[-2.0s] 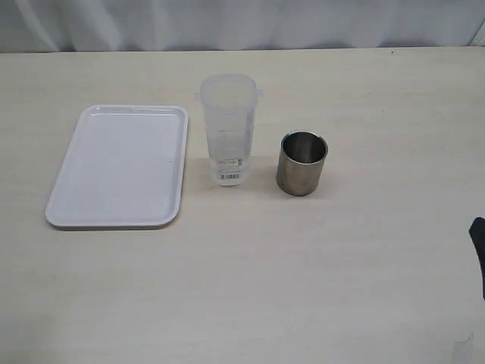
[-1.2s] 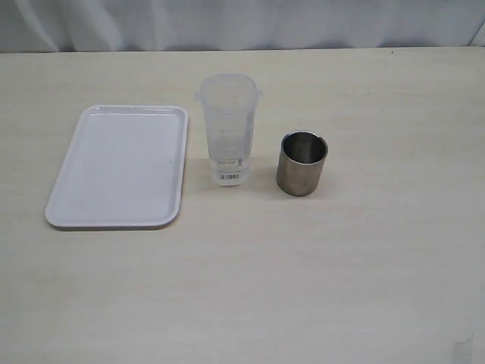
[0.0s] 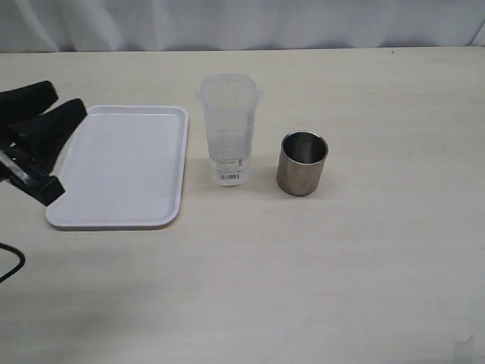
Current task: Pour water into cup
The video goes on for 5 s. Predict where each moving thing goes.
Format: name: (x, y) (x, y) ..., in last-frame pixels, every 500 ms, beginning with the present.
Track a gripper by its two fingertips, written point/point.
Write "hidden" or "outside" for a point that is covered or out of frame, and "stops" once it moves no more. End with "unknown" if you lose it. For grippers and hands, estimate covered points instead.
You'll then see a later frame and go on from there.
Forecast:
robot's left gripper: (52, 89)/(82, 107) (137, 99)/(169, 137) (187, 109)/(213, 150) (200, 110)/(223, 148) (199, 107)/(227, 154) (205, 105)/(235, 155) (229, 109)/(259, 158) (230, 99)/(264, 144) (239, 108)/(263, 141) (239, 112)/(264, 141) (239, 113)/(264, 141)
robot's right gripper: outside (461, 135)/outside (454, 136)/outside (454, 135)/outside (453, 136)/outside (453, 136)/outside (453, 136)/outside (453, 136)/outside (438, 151)/outside (410, 166)/(471, 157) (378, 176)/(431, 165)

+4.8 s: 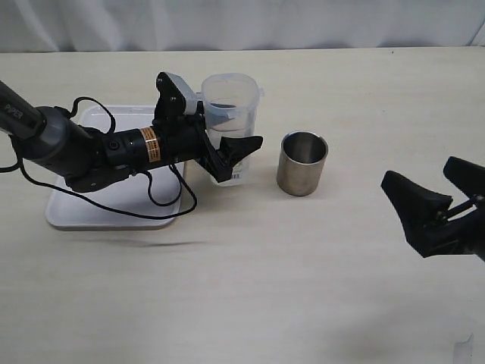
clear plastic container: (230, 130) (230, 130) (230, 130) (230, 130) (230, 130) (230, 130) (229, 130) (229, 129) (229, 129) (216, 99) (201, 76)
stainless steel cup: (302, 163) (302, 163) (302, 163) (302, 163) (302, 163) (302, 163) (302, 163) (299, 159) (295, 153) (287, 150) (266, 152)
robot's left gripper: (239, 113)/(264, 141) (239, 113)/(264, 141) (239, 113)/(264, 141) (239, 113)/(264, 140) (239, 113)/(264, 140) (239, 113)/(264, 140) (239, 113)/(264, 140) (238, 112)/(263, 139) (238, 112)/(263, 139) (224, 76)/(253, 106) (200, 57)/(231, 89)
robot's right gripper: (387, 173)/(442, 162) (373, 180)/(426, 169) (367, 182)/(431, 167) (341, 175)/(399, 154) (298, 176)/(341, 149) (285, 172)/(323, 146) (268, 172)/(305, 144) (274, 167)/(301, 147) (273, 160)/(300, 139) (259, 162)/(281, 134) (244, 167)/(260, 136)

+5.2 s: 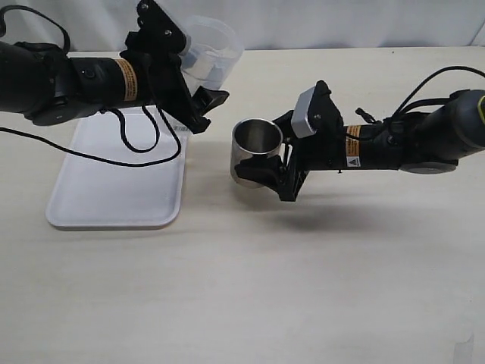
clear plastic container: (196, 74) (208, 83) (210, 85) (210, 86) (210, 86) (210, 86) (210, 86) (210, 82) (211, 80) (213, 78) (217, 75)
robot's left gripper: (199, 61)/(229, 95) (219, 62)/(239, 108) (224, 60)/(237, 111) (226, 60)/(233, 112) (229, 60)/(230, 112) (231, 60)/(227, 112) (231, 62)/(224, 113) (231, 57)/(222, 107) (233, 53)/(222, 103) (239, 51)/(224, 99) (243, 49)/(227, 96)
robot's right gripper: (232, 170)/(246, 136) (229, 161)/(244, 127) (229, 160)/(244, 127) (228, 163)/(242, 130) (228, 164)/(242, 130) (228, 171)/(240, 135) (229, 173)/(240, 136) (229, 179)/(239, 141) stops

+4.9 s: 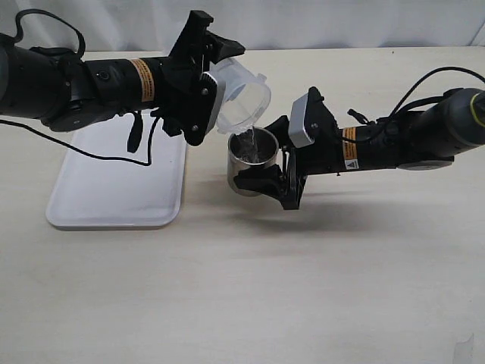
clear plastic container: (215, 76) (222, 74) (222, 73) (222, 73) (222, 73) (223, 72) (180, 47) (101, 25) (47, 39) (20, 64) (10, 79)
robot's left gripper: (242, 49)/(226, 96) (248, 45)/(231, 92) (249, 46)/(230, 90) (250, 47)/(229, 90) (250, 46)/(229, 90) (249, 46)/(230, 90) (216, 36)/(234, 86) (86, 2)/(132, 15) outside/(10, 21) outside/(32, 59) outside/(35, 65)

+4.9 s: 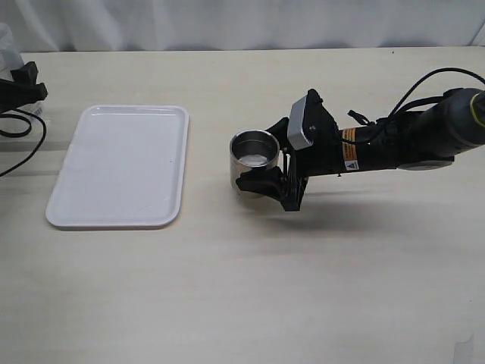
clear plastic container: (10, 77) (11, 84) (12, 86) stops
robot's left gripper: outside/(35, 65) outside/(37, 72) outside/(44, 74) outside/(52, 81) outside/(38, 66) outside/(19, 56) outside outside outside stops

